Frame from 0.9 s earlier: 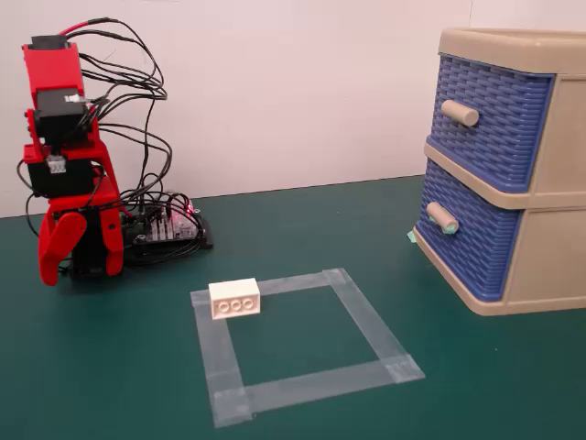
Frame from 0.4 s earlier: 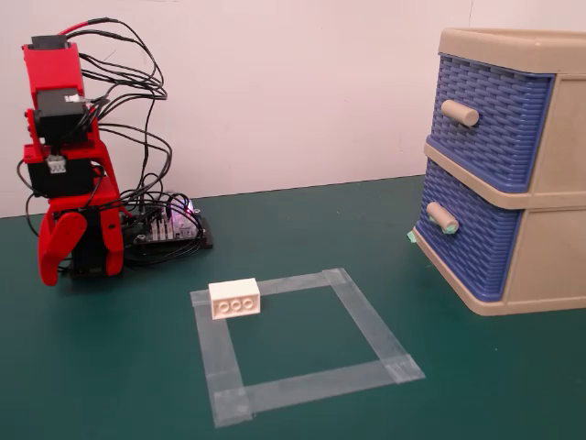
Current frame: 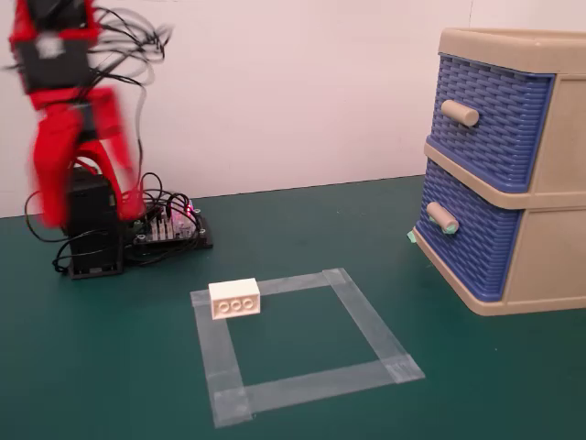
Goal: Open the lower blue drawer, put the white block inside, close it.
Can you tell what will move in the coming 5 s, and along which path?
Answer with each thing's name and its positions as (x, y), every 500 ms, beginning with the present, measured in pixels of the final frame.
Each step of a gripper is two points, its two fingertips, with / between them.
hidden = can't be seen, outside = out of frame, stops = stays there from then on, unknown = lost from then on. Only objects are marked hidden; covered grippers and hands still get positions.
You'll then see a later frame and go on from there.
blue drawer with green-tipped handle: (504, 226) (504, 226) (504, 226) (504, 226) (504, 226) (475, 228) (439, 231) (428, 232) stops
red robot gripper: (54, 225)/(133, 216) (290, 268)/(332, 233) (408, 263)/(418, 209) (429, 251)/(438, 200) (439, 237)/(448, 201) (401, 232)/(411, 208) (353, 241)/(367, 214) (310, 254)/(321, 228) (262, 266)/(266, 249) (237, 285)/(239, 268) (227, 307)/(231, 287)

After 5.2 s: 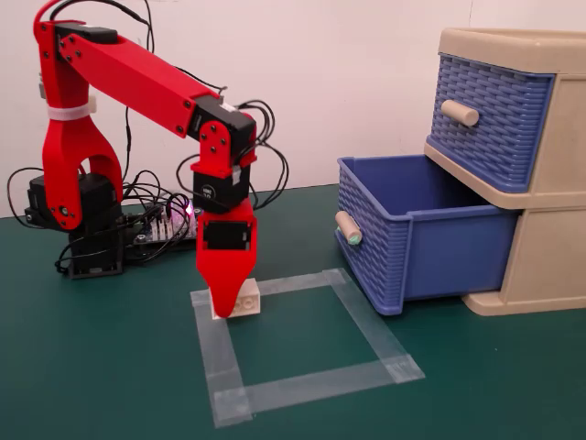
white block: (234, 299) (234, 298) (248, 295) (307, 177) (403, 159) hidden hidden hidden hidden hidden hidden
blue drawer with green-tipped handle: (428, 232) (428, 232) (428, 232) (428, 232) (428, 232) (428, 232) (428, 232) (466, 229) (504, 226) stops
red robot gripper: (223, 315)/(228, 295) (218, 316)/(225, 295) (232, 313)/(238, 292) (290, 195)/(300, 173) (384, 175)/(402, 146) (336, 112)/(377, 69) (301, 217)/(356, 203) (254, 221)/(318, 214) (207, 225)/(280, 225) (147, 248)/(216, 245) (86, 271)/(153, 264)

